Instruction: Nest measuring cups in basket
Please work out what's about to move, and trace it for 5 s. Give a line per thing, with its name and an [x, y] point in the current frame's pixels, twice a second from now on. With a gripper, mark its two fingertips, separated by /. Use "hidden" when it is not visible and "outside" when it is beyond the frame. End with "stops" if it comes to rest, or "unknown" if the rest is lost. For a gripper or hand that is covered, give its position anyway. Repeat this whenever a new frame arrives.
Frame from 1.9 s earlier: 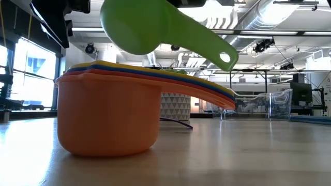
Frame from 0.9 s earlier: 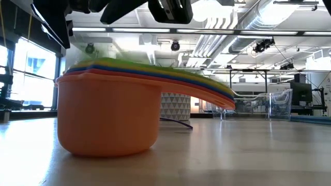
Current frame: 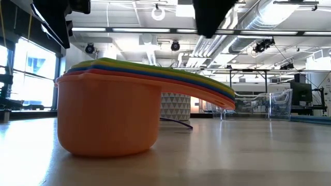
teal measuring spoon: hidden hidden hidden hidden hidden hidden hidden [322, 79] [282, 38] [228, 4] [190, 9]
robot's left gripper: [69, 47]/[68, 43] [71, 47]/[70, 42] [71, 46]/[71, 42] [75, 46]/[75, 41] [76, 47]/[77, 43] [79, 47]/[80, 43] [79, 47]/[81, 43] [79, 47]/[81, 43] [70, 43]/[73, 38] [75, 31]/[77, 24] [82, 28]/[85, 21]
robot's right gripper: [202, 36]/[208, 38] [208, 36]/[214, 38] [244, 50]/[248, 50] [323, 44]/outside outside outside outside outside [256, 32]/[256, 32] outside outside

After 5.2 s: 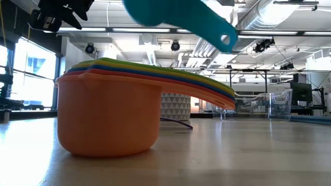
teal measuring spoon: [177, 14] [167, 35] [165, 37] [164, 39] [163, 40] [158, 68] [158, 68] [158, 68] [154, 70] [151, 71] [151, 71]
robot's left gripper: [82, 28]/[86, 21] [82, 28]/[86, 21] [82, 29]/[86, 22] [82, 29]/[86, 22] [82, 29]/[86, 22] [82, 28]/[86, 22] [82, 28]/[86, 22] [82, 28]/[86, 21] [82, 28]/[86, 21] [82, 28]/[85, 21] [87, 31]/[91, 25]
robot's right gripper: outside [139, 9]/[139, 9] [136, 14]/[136, 14] [133, 5]/[133, 7] [133, 1]/[131, 8] [126, 6]/[125, 15] outside [179, 23]/[176, 41] [183, 62]/[184, 73] [137, 26]/[138, 34] [123, 72]/[124, 74]

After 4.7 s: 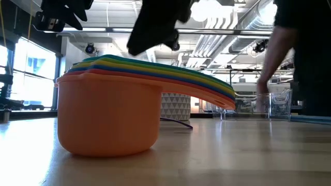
purple measuring spoon: [163, 123] [163, 123] [165, 122] [167, 121] [165, 98] [159, 42] [157, 35] [156, 40] [162, 60] [164, 67] [164, 67]
robot's left gripper: [82, 28]/[86, 21] [89, 33]/[92, 27] [88, 34]/[92, 28] [89, 35]/[92, 29] [93, 37]/[95, 32] [93, 38]/[96, 33] [93, 38]/[95, 33] [93, 38]/[95, 33] [93, 38]/[95, 33] [88, 35]/[89, 29] [77, 11]/[74, 1]
robot's right gripper: [129, 48]/[131, 52] [125, 92]/[125, 93] [137, 116]/[137, 116] [142, 124]/[142, 123] [145, 119]/[145, 119] [132, 42]/[132, 42] [125, 1]/[125, 1] [122, 28]/[122, 28] [117, 14]/[114, 19] [112, 12]/[112, 21] [111, 4]/[116, 15]

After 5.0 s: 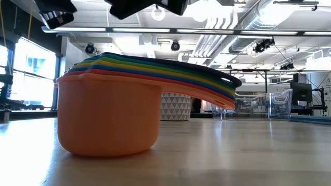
robot's left gripper: [77, 11]/[74, 1] [61, 0]/outside [56, 4]/outside [56, 25]/[49, 17] [58, 32]/[50, 25] [63, 34]/[57, 29] stops
robot's right gripper: [111, 4]/[116, 15] outside outside outside/[115, 8] [159, 8]/[163, 17] [176, 16]/[179, 24] [174, 17]/[177, 30] [178, 1]/[179, 37] [193, 22]/[185, 51] [202, 40]/[189, 66] [201, 81]/[189, 92]

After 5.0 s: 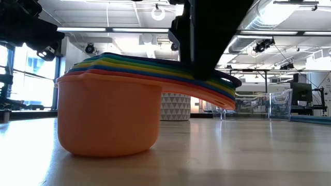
orange measuring cup: [121, 111] [121, 111] [117, 108] [128, 109] [139, 110] [154, 111] [166, 106] [168, 96] [170, 91] [178, 79] [200, 77]
red measuring cup: [130, 97] [130, 97] [126, 97] [135, 99] [144, 102] [157, 104] [169, 100] [170, 90] [173, 85] [180, 74] [202, 72]
blue measuring cup: [134, 89] [134, 89] [130, 90] [138, 94] [146, 98] [159, 101] [171, 97] [171, 87] [174, 82] [181, 71] [203, 70]
yellow measuring cup: [138, 83] [138, 83] [133, 85] [141, 90] [148, 95] [161, 97] [172, 94] [173, 84] [175, 79] [182, 69] [205, 68]
green measuring cup: [143, 76] [143, 76] [138, 80] [144, 85] [151, 91] [163, 94] [174, 91] [174, 81] [177, 77] [184, 66] [206, 66]
teal measuring spoon: [151, 71] [151, 71] [143, 74] [149, 81] [154, 88] [165, 91] [176, 88] [176, 79] [179, 74] [185, 64] [207, 64]
purple measuring spoon: [164, 67] [164, 67] [150, 71] [154, 79] [157, 86] [167, 89] [178, 86] [178, 77] [180, 73] [186, 63] [208, 63]
robot's right gripper: [201, 81]/[189, 92] [193, 103]/[186, 107] [180, 104]/[181, 106] [188, 107]/[191, 106] [171, 104]/[179, 104] [180, 104]/[189, 104] [192, 104]/[200, 102] [186, 88]/[193, 87] [189, 83]/[194, 82] [194, 75]/[198, 74] [239, 77]/[244, 78]

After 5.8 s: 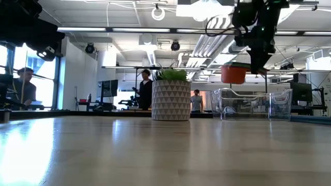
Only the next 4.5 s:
orange measuring cup: [236, 74] [239, 100] [240, 110] stops
red measuring cup: [238, 70] [241, 97] [242, 107] stops
blue measuring cup: [239, 69] [242, 95] [243, 105] stops
yellow measuring cup: [240, 67] [243, 93] [244, 104] stops
green measuring cup: [242, 66] [244, 92] [245, 102] stops
teal measuring spoon: [243, 65] [245, 91] [246, 101] stops
purple measuring spoon: [244, 64] [246, 89] [247, 100] stops
robot's right gripper: [252, 73]/[254, 74] [256, 98]/[256, 98] [256, 106]/[257, 105] [253, 104]/[255, 102] [226, 55]/[230, 65] [237, 18]/[234, 38] [246, 31]/[243, 51] [248, 46]/[247, 62] [250, 53]/[250, 69] [252, 54]/[250, 69]

